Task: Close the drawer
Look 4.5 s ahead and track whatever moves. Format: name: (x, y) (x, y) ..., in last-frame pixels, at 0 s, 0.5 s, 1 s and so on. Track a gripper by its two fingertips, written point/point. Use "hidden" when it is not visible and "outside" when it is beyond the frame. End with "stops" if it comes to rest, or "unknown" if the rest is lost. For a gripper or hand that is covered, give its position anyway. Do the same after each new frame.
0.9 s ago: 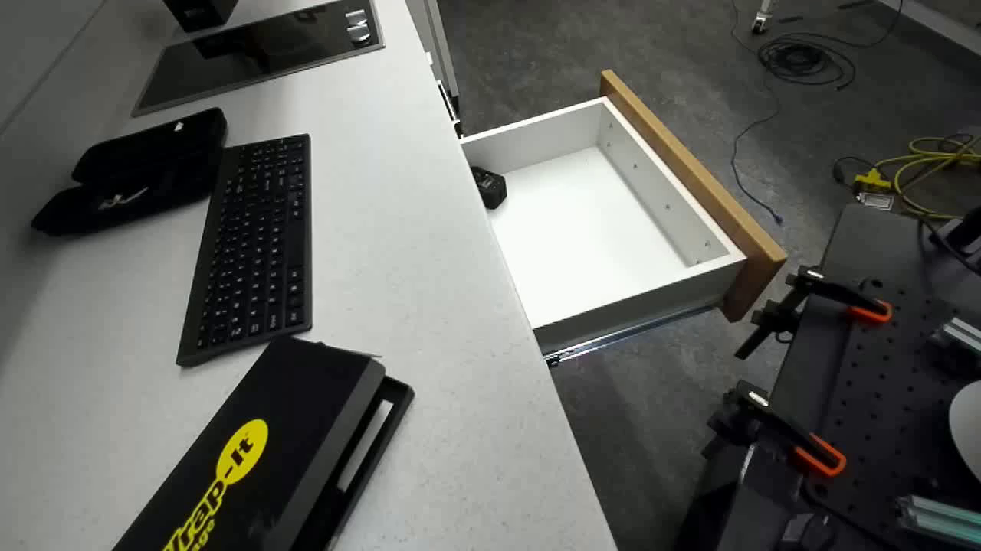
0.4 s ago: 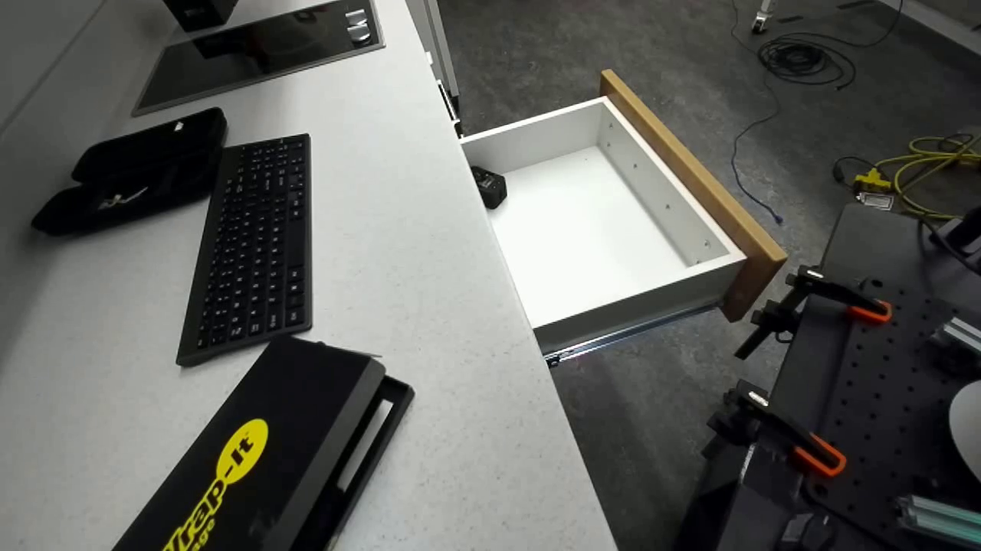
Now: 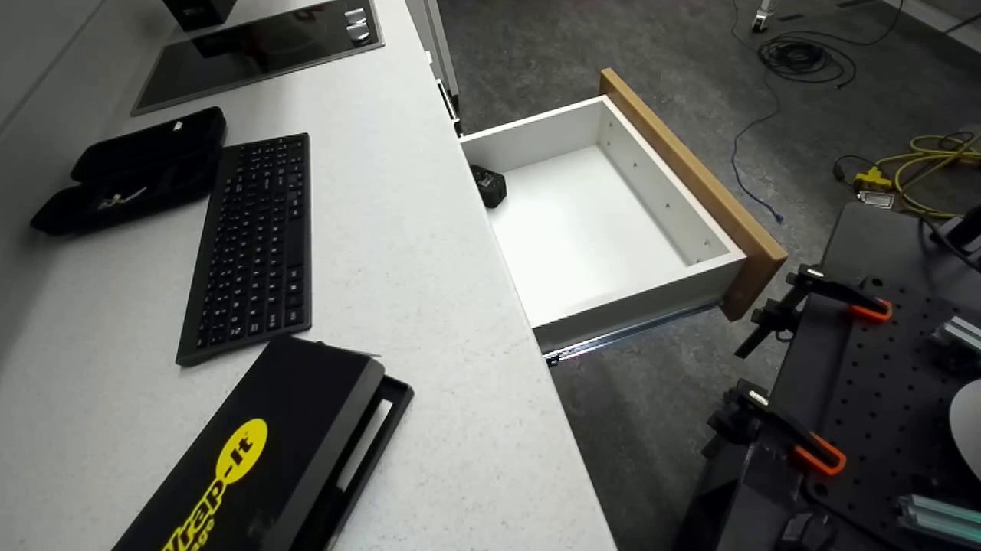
white drawer with wooden front: (604, 213) (604, 213) (604, 213) (604, 213) (604, 213) (592, 216) (570, 224) (486, 249) (447, 261) (435, 266)
robot gripper: outside outside (705, 41)/(751, 3) (707, 74)/(748, 36) (693, 129)/(739, 98) (655, 139)/(706, 122) (624, 149)/(671, 144) (560, 187)/(603, 164) (529, 199)/(570, 175) (522, 215)/(562, 188)

